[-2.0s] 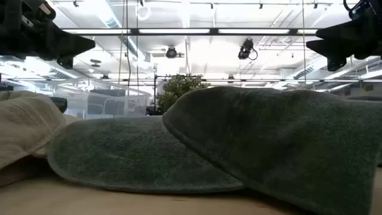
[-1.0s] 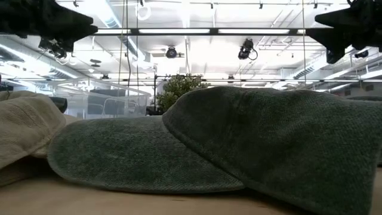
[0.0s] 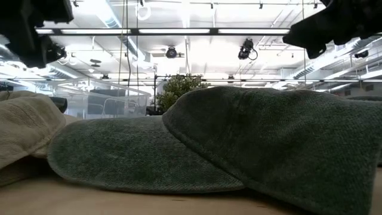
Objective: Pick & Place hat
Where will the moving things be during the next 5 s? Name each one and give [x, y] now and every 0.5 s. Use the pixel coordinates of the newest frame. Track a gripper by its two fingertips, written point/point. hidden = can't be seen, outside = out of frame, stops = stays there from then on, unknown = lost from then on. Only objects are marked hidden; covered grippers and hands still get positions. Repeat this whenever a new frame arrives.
dark green visor hat: [35, 117] [33, 119] hidden hidden hidden hidden hidden hidden [94, 32] [112, 64] [106, 98]
dark green visor hat: [230, 148] [230, 148] [230, 148] [230, 148] [230, 148] [231, 148] [232, 148] [239, 149] [246, 149] stops
robot's left gripper: [40, 69]/[27, 52] [11, 111]/outside [7, 117]/outside [17, 108]/[2, 105] outside outside outside [26, 88]/[24, 87] [113, 24]/[114, 25] [125, 64]/[125, 65] [115, 98]/[116, 99]
robot's right gripper: [290, 30]/[283, 40] [290, 32]/[282, 42] [290, 33]/[282, 41] [288, 24]/[280, 34] [282, 30]/[276, 39] [282, 33]/[276, 41] [283, 39]/[277, 47] [283, 39]/[277, 47] [283, 39]/[277, 48] [283, 40]/[278, 49] [284, 44]/[279, 52]

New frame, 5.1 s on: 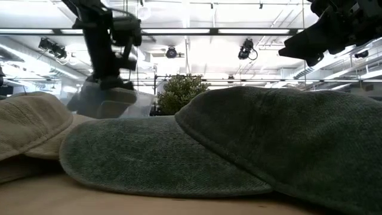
dark green visor hat: [104, 105] [108, 110] [113, 119] [113, 119] [113, 119] [113, 119] [113, 119] [113, 119] hidden hidden hidden
dark green visor hat: [246, 149] [246, 149] [246, 149] [246, 149] [246, 149] [246, 149] [228, 147] [210, 144] [177, 130] [160, 119] [161, 116]
robot's left gripper: [111, 102]/[112, 103] [118, 92]/[121, 97] [122, 78]/[125, 82] [146, 47]/[147, 45] [153, 67]/[153, 60] [160, 52]/[160, 36] [160, 51]/[162, 33] [160, 50]/[162, 32] [168, 54]/[169, 35] [178, 66]/[180, 48] [181, 73]/[185, 59]
robot's right gripper: [284, 44]/[279, 52] [284, 44]/[279, 52] [284, 43]/[279, 52] [279, 26]/[273, 35] [273, 47]/[261, 56] [268, 82]/[250, 92] [268, 123]/[249, 128] [249, 123]/[248, 123] [204, 73]/[203, 73] [191, 67]/[191, 67] [181, 54]/[180, 54]

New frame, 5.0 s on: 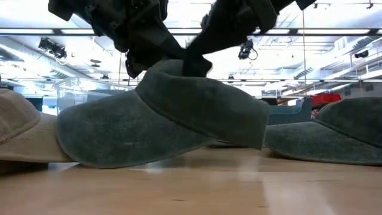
dark green visor hat: [161, 116] [152, 99] [150, 94] [141, 29] [108, 46] [111, 81] [112, 109] stops
robot's left gripper: [181, 73]/[185, 59] [181, 67]/[182, 66] [178, 50]/[179, 49] [152, 4]/[153, 4] [115, 24]/[115, 24] [119, 62]/[120, 62] [111, 89]/[112, 89] [108, 93]/[115, 93] [133, 57]/[139, 55] [153, 35]/[155, 31] [152, 14]/[152, 6]
robot's right gripper: [181, 54]/[180, 54] [179, 52]/[179, 52] [202, 54]/[199, 51] [256, 76]/[252, 68] [275, 66]/[264, 66] [277, 18]/[266, 28] [277, 21]/[267, 30] [277, 21]/[267, 31] [285, 33]/[283, 47] [313, 78]/[322, 87] [323, 123]/[338, 123]

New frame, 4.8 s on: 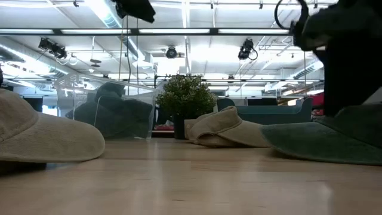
dark green visor hat: [344, 136] [332, 136] [306, 110] [267, 72] [239, 73] [218, 71] [201, 74] [174, 53] [136, 33] [116, 56] [107, 80]
robot's left gripper: [154, 21]/[154, 15] [151, 12]/[151, 3] [151, 12]/[150, 3] [175, 18]/[167, 7] [201, 41]/[187, 31] [190, 58]/[176, 48] [181, 59]/[180, 59] [159, 36]/[159, 36] [127, 20]/[126, 20] [106, 37]/[105, 37] [81, 70]/[81, 70]
robot's right gripper: [327, 114]/[339, 116] [312, 123]/[321, 124] [302, 95]/[302, 95] [272, 58]/[272, 58] [254, 60]/[254, 60] [236, 58]/[236, 58] [242, 60]/[238, 58] [253, 64]/[243, 63] [262, 76]/[252, 74] [256, 72]/[246, 71] [252, 70]/[243, 69]

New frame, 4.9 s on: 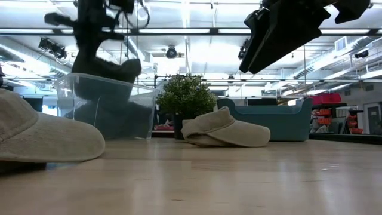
dark green visor hat: [113, 122] [119, 123] stops
dark green visor hat: [111, 113] [117, 116] [116, 115] [118, 116] stops
dark green visor hat: [106, 80] [109, 82] [106, 78] [105, 81] [101, 87] [98, 91] [99, 92] [103, 89] [109, 86] stops
robot's left gripper: [88, 64]/[87, 64] [88, 64]/[87, 64] [91, 58]/[90, 58] [98, 66]/[94, 66] [120, 60]/[119, 62] [115, 70]/[123, 70] [117, 83]/[119, 83] [129, 68]/[129, 68] [115, 72]/[115, 72] [125, 69]/[124, 70] [112, 66]/[112, 66]
robot's right gripper: [252, 70]/[243, 69] [250, 70]/[241, 69] [247, 71]/[239, 70] [244, 73]/[236, 72] [244, 73]/[236, 71] [242, 72]/[234, 70] [242, 71]/[233, 69] [240, 70]/[232, 68] [240, 70]/[231, 67] [238, 68]/[230, 66] [237, 67]/[229, 66]

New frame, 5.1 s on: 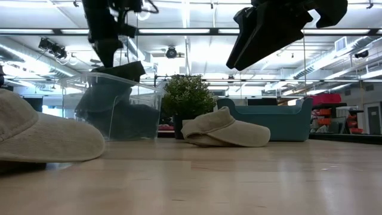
dark green visor hat: [110, 88] [106, 97] stops
beige visor hat: [224, 130] [224, 130] [224, 130] [224, 130] [224, 130] [224, 130] [226, 130] [232, 123] [239, 86] [254, 55] [265, 81]
robot's left gripper: [111, 72]/[111, 72] [103, 107]/[103, 107] [110, 95]/[110, 95] [133, 47]/[133, 47] [148, 32]/[148, 31] [151, 34]/[151, 32] [153, 40]/[153, 35] stops
robot's right gripper: [237, 67]/[229, 66] [236, 66]/[228, 65] [236, 67]/[228, 65] [259, 76]/[251, 75] [264, 63]/[253, 61] [221, 79]/[214, 77] [228, 115]/[218, 108] [232, 120]/[229, 119] [226, 79]/[226, 79] [248, 33]/[248, 33] [263, 72]/[263, 72]

